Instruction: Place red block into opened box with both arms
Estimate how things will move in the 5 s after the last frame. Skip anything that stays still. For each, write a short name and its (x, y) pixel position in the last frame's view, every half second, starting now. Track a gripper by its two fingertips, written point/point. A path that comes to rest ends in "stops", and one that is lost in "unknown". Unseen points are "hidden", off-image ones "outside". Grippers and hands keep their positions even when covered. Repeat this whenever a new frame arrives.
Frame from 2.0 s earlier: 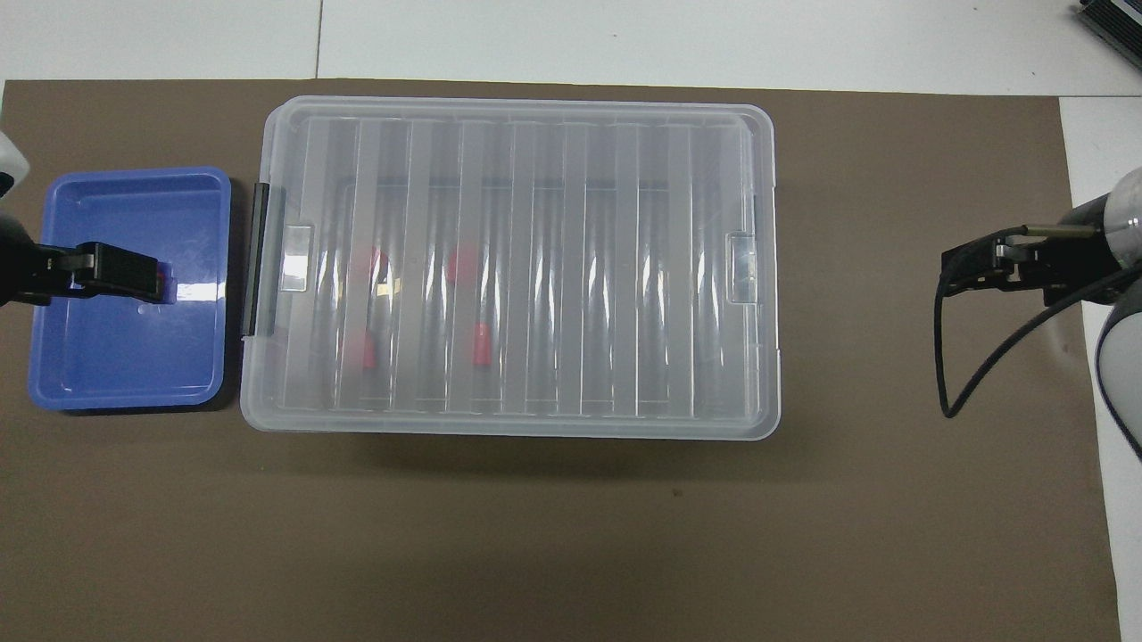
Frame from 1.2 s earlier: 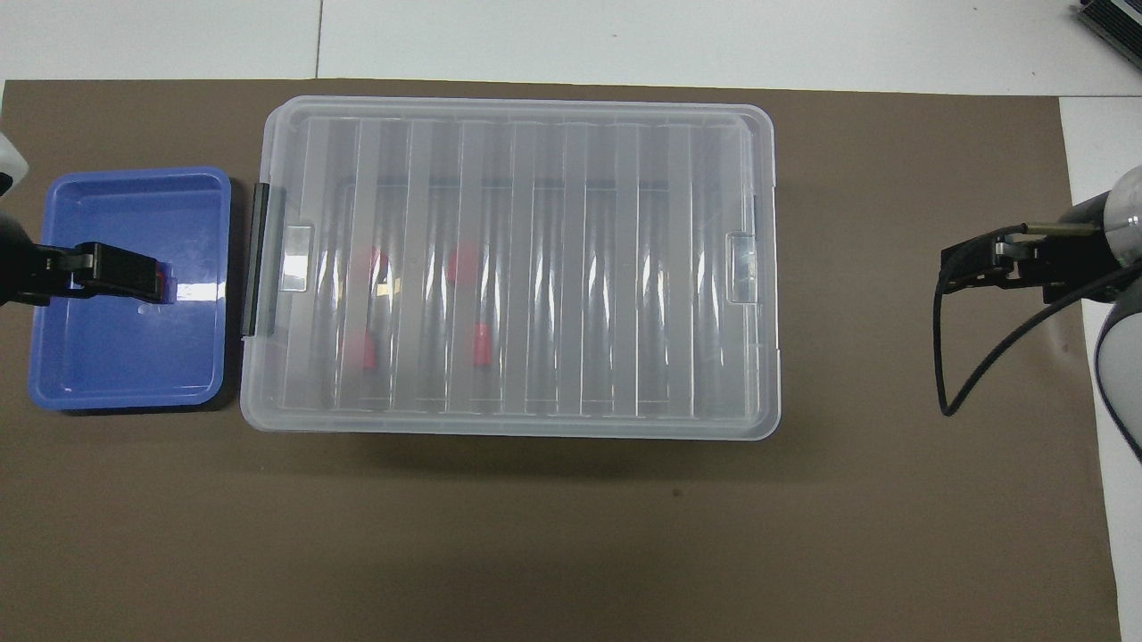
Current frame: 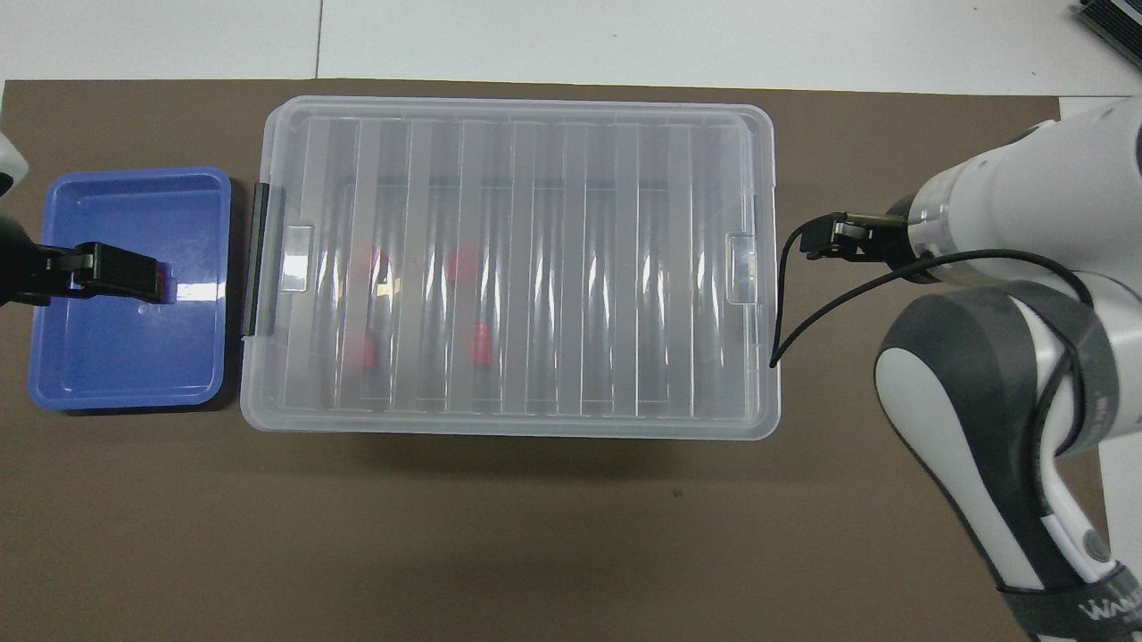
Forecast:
clear ribbed plastic lid: (514, 268) (514, 268) (514, 268) (516, 268) (568, 268) (639, 269) (688, 270) (710, 271) stops
robot's left gripper: (149, 287)/(44, 292) (150, 287)/(45, 293) (150, 288)/(45, 293) (150, 288)/(45, 293) (150, 288)/(46, 293) (150, 288)/(46, 293) (25, 261)/outside (50, 199)/outside (104, 206)/(30, 223) (161, 256)/(95, 270) (175, 274)/(111, 284)
robot's right gripper: (895, 263)/(816, 250) (846, 264)/(773, 255) (826, 266)/(756, 260) (836, 263)/(765, 262) (880, 251)/(811, 265) (934, 239)/(871, 269) (976, 232)/(924, 277) (985, 232)/(939, 282) (990, 232)/(945, 283) (1010, 245)/(946, 284) (1001, 269)/(918, 282)

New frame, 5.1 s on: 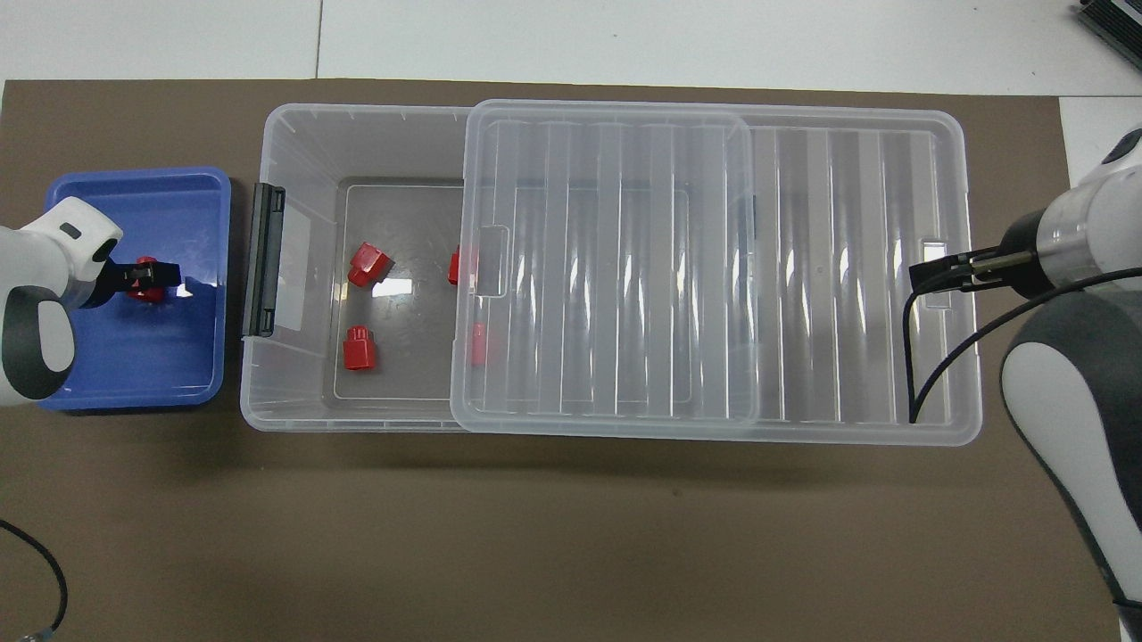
red block: (146, 280) (146, 280) (146, 280) (146, 280) (132, 275) (139, 265) (276, 270) (354, 279) (394, 303) (418, 317) (426, 319)
robot's left gripper: (169, 276)/(105, 285) (159, 281)/(92, 285) (163, 281)/(105, 283) (158, 279)/(133, 280) (149, 283)/(124, 284) (114, 255)/(85, 259) (311, 265)/(281, 276) (367, 257)/(341, 268) (407, 294)/(384, 303) (429, 306)/(408, 314) (434, 309)/(413, 317)
robot's right gripper: (1004, 271)/(921, 282) (1067, 271)/(972, 274) (1075, 276)/(979, 274) (1071, 278)/(977, 275) (1071, 279)/(976, 274) (1071, 280)/(976, 275) (1072, 281)/(975, 276) (1075, 281)/(977, 276) (1076, 282)/(978, 276) (1085, 284)/(987, 276) (1094, 278)/(997, 269)

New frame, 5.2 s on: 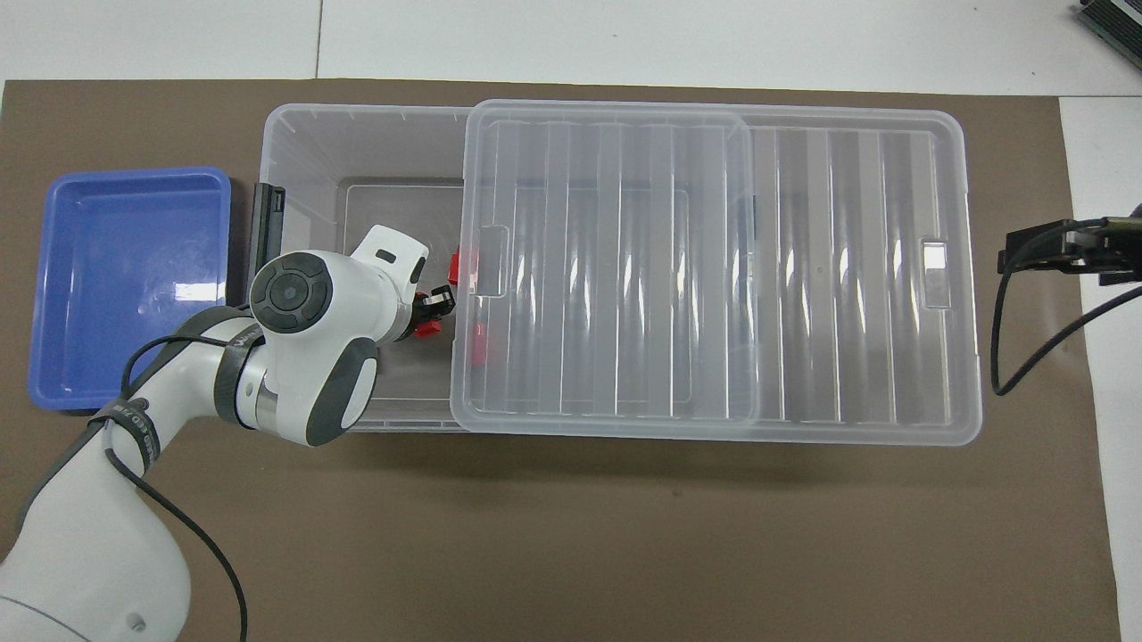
clear ribbed plastic lid: (716, 271) (716, 271) (716, 271) (716, 271) (716, 271) (716, 271) (715, 271) (664, 269) (602, 269) (558, 268) (538, 268)
robot's left gripper: (433, 309)/(413, 317) (430, 309)/(409, 315) (431, 306)/(410, 312) (438, 305)/(400, 314) (434, 300)/(374, 316) (398, 278)/(327, 301) (270, 236)/(179, 264) (54, 251)/outside outside (20, 303)/outside (29, 289)/outside
robot's right gripper: (1102, 273)/(1007, 262) (1096, 250)/(1021, 240) (1028, 247)/(1009, 245) (1004, 251)/(1003, 251) (1000, 254)/(999, 254) (998, 255)/(998, 255) (976, 252)/(975, 252) (920, 250)/(919, 250) (860, 253)/(860, 253) (819, 262)/(818, 262) (802, 267)/(801, 267)

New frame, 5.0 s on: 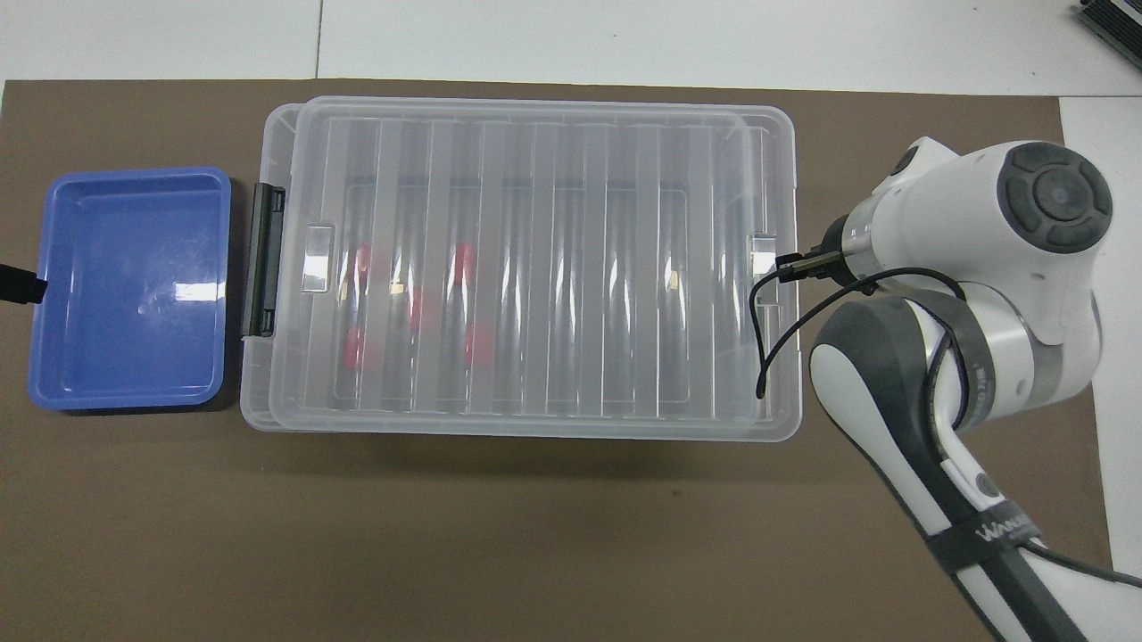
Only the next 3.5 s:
clear ribbed plastic lid: (539, 268) (512, 268) stops
robot's left gripper: (29, 289)/outside (48, 280)/outside stops
robot's right gripper: (803, 267)/(802, 267) (776, 277)/(776, 278) (777, 277)/(776, 277) (810, 280)/(809, 280) (880, 288)/(879, 288) (982, 295)/(943, 288) (1104, 296)/(1001, 280) (1085, 302)/(983, 289)

